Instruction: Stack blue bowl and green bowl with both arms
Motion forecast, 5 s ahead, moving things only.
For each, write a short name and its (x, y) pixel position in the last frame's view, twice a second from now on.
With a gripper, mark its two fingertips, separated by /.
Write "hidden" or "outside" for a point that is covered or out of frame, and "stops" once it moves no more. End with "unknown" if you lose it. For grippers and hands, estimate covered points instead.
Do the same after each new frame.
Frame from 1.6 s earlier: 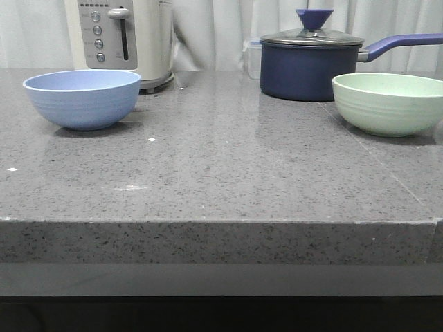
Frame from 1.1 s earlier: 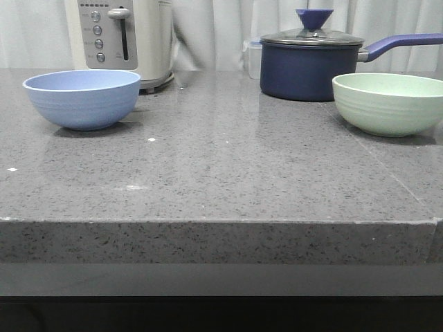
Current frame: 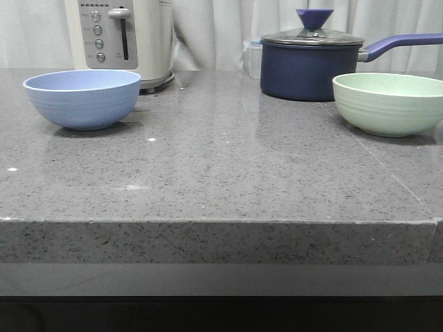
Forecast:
green bowl: (392, 104) (392, 104) (392, 104) (392, 104) (392, 104) (395, 102) (357, 84) (269, 78) (239, 102) (246, 104) (248, 105)
right gripper: outside outside outside outside (423, 93)/(442, 100) (428, 97)/(442, 103) (391, 78)/(401, 82) (302, 69)/(314, 72) (263, 93)/(284, 93) (295, 66)/(327, 65) (336, 63)/(360, 66)

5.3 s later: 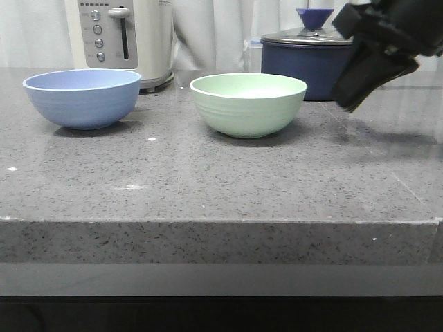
blue bowl: (82, 99) (82, 99) (82, 99) (82, 99) (82, 99) (94, 70) (168, 47) (240, 54) (244, 67) (245, 73) (245, 76)
left gripper: outside outside outside outside (54, 84)/(16, 95) (64, 59)/(42, 68) (134, 34)/(120, 41) (205, 41)/(193, 48) (210, 55)/(198, 61) outside outside
right gripper: (339, 102)/(350, 111) (310, 111)/(322, 122) stops

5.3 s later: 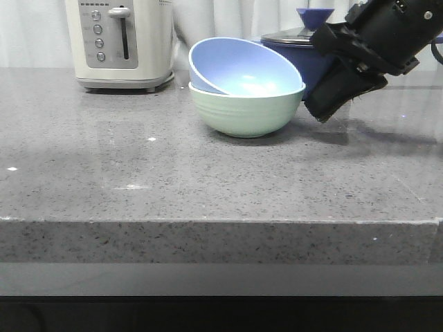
right gripper: (310, 110)/(322, 122) (381, 75)/(395, 87) outside outside outside outside outside outside outside outside outside

